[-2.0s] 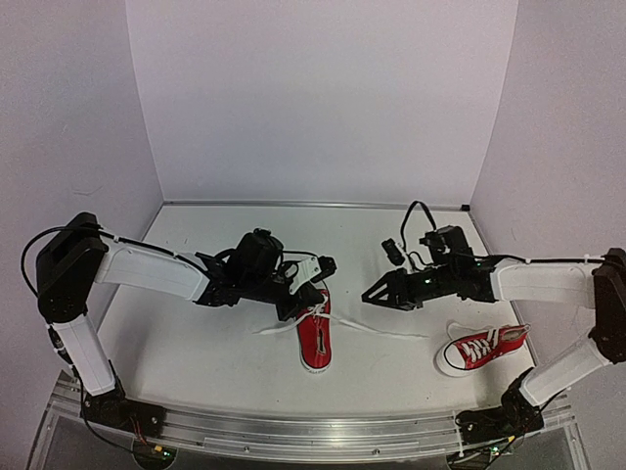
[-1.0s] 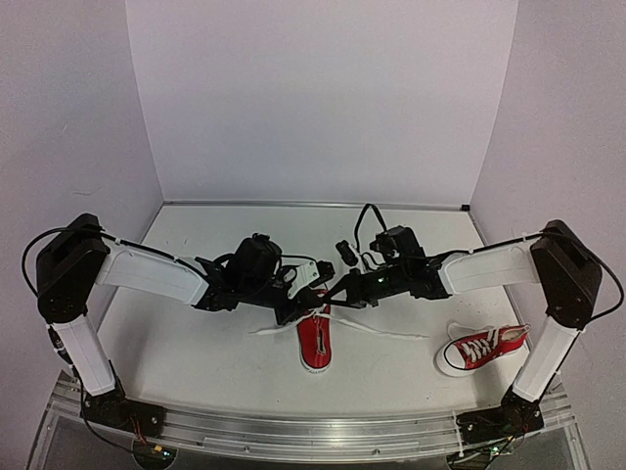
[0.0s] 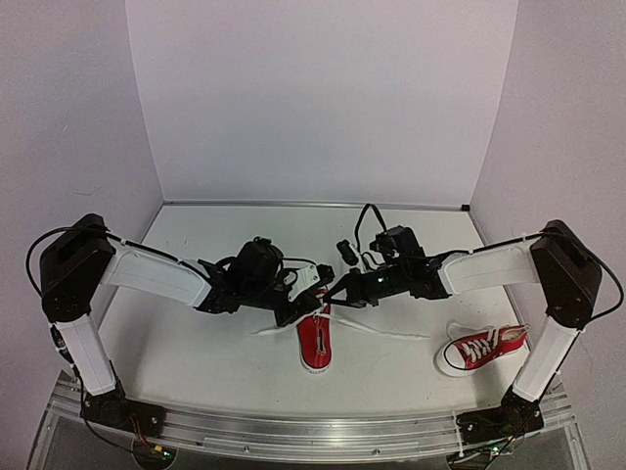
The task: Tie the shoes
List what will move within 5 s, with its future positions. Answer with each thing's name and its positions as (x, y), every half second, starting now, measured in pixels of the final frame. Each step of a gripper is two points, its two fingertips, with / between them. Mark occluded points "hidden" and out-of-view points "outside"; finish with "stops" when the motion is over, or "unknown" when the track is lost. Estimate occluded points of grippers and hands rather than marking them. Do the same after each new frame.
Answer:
right gripper: (321, 298)/(322, 302) (321, 298)/(322, 302) (318, 297)/(321, 302) (318, 295)/(320, 300) (319, 296)/(320, 300) (320, 297)/(321, 301) (320, 295)/(322, 299) (320, 291)/(323, 296) (323, 287)/(327, 292) (369, 306)/(372, 310) (394, 331)/(405, 331)

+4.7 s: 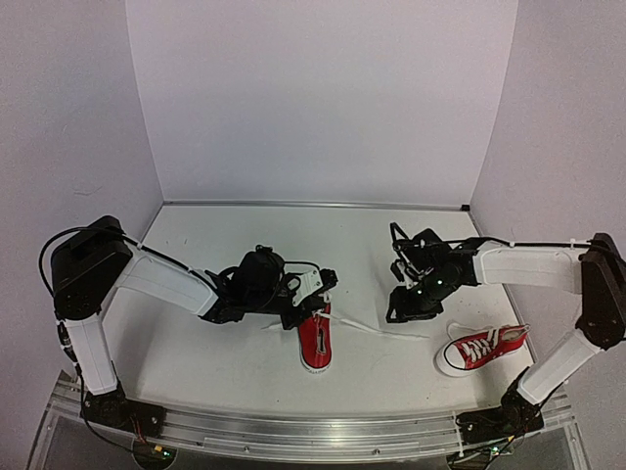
white shoelace: (330, 317) (330, 317) (330, 317) (325, 313) (308, 296) (300, 310) stops
left gripper: (325, 305)/(323, 307) (325, 305)/(323, 306) (325, 305)/(323, 306) (324, 307)/(322, 309) (322, 312)/(320, 314) (322, 312)/(320, 314) (322, 312)/(320, 314) (322, 312)/(320, 314) (320, 307)/(323, 313) (302, 285)/(304, 289) (272, 270)/(262, 294)
right gripper: (386, 318)/(390, 322) (398, 338)/(412, 336) (401, 340)/(406, 339) (379, 316)/(382, 319) (295, 242)/(296, 247) (286, 255)/(288, 260) (313, 290)/(318, 298) (312, 300)/(318, 309) (314, 305)/(317, 309) stops

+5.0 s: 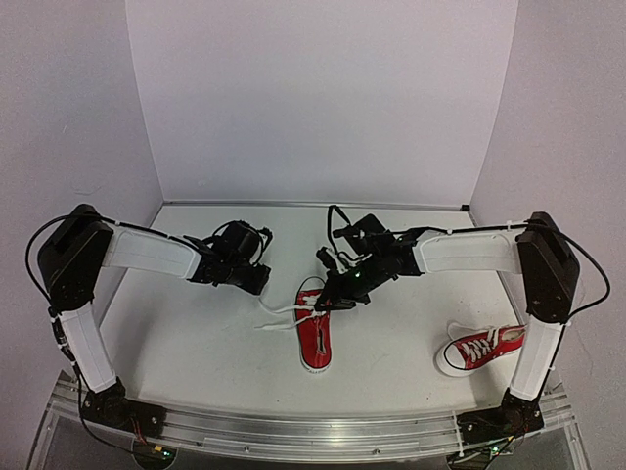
white shoelace: (299, 312) (299, 311) (298, 307) (306, 316) (322, 324) stops
left gripper: (270, 269)/(259, 295) (263, 296)/(257, 303) (248, 291)/(244, 298) (290, 327)/(288, 331) (381, 354)/(376, 358) (390, 358)/(346, 362) (373, 356)/(339, 357) (305, 315)/(297, 318) (277, 295)/(276, 299) (284, 298)/(283, 302) (307, 294)/(306, 298)
right gripper: (314, 306)/(317, 310) (314, 306)/(317, 310) (316, 304)/(319, 308) (323, 298)/(326, 301) (321, 297)/(324, 301) (309, 296)/(312, 300) (307, 298)/(310, 302) (297, 304)/(300, 308) (288, 302)/(290, 306) (288, 279)/(290, 284) (317, 281)/(319, 286)

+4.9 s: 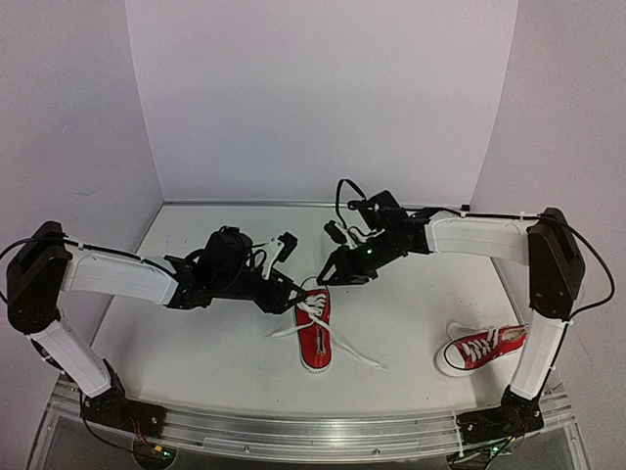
left gripper: (307, 293)/(306, 297) (304, 305)/(302, 309) (300, 316)/(298, 319) (298, 318)/(297, 321) stops
right gripper: (317, 280)/(319, 285) (320, 289)/(323, 293) (316, 299)/(320, 302) (314, 304)/(318, 307) (315, 306)/(319, 309) (316, 307)/(320, 310) (319, 305)/(323, 309) (319, 296)/(328, 300) (313, 292)/(321, 295) (313, 306)/(320, 308) (316, 308)/(320, 311)

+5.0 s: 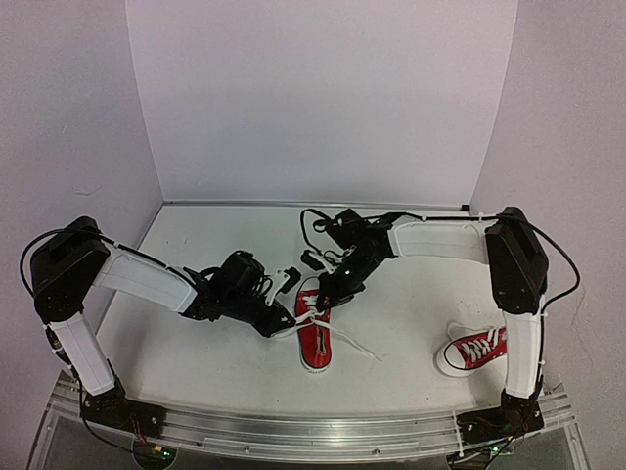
left gripper: (296, 320)/(294, 324) (293, 325)/(291, 329) (288, 322)/(286, 326) (293, 317)/(293, 321) (302, 320)/(301, 326) (310, 323)/(309, 329) (312, 319)/(311, 325) (312, 314)/(311, 319) (316, 316)/(315, 320) stops

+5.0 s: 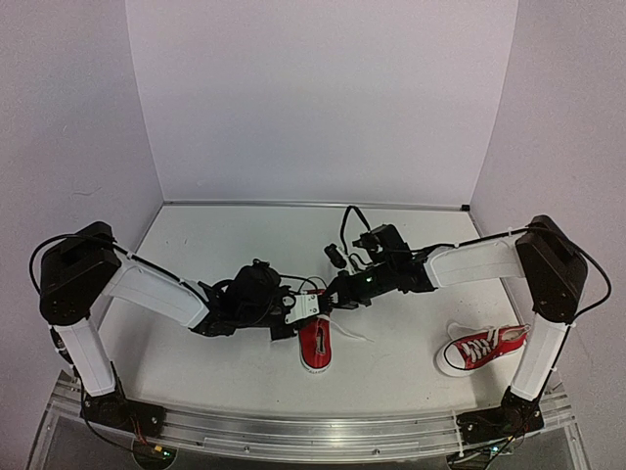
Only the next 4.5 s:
right gripper: (318, 301)/(321, 305) (318, 301)/(321, 305) (318, 301)/(321, 305) (318, 301)/(321, 305) (318, 301)/(321, 305) (316, 299)/(320, 305) (322, 291)/(327, 297) (334, 299)/(337, 303) (319, 308)/(323, 313) (316, 309)/(321, 314)

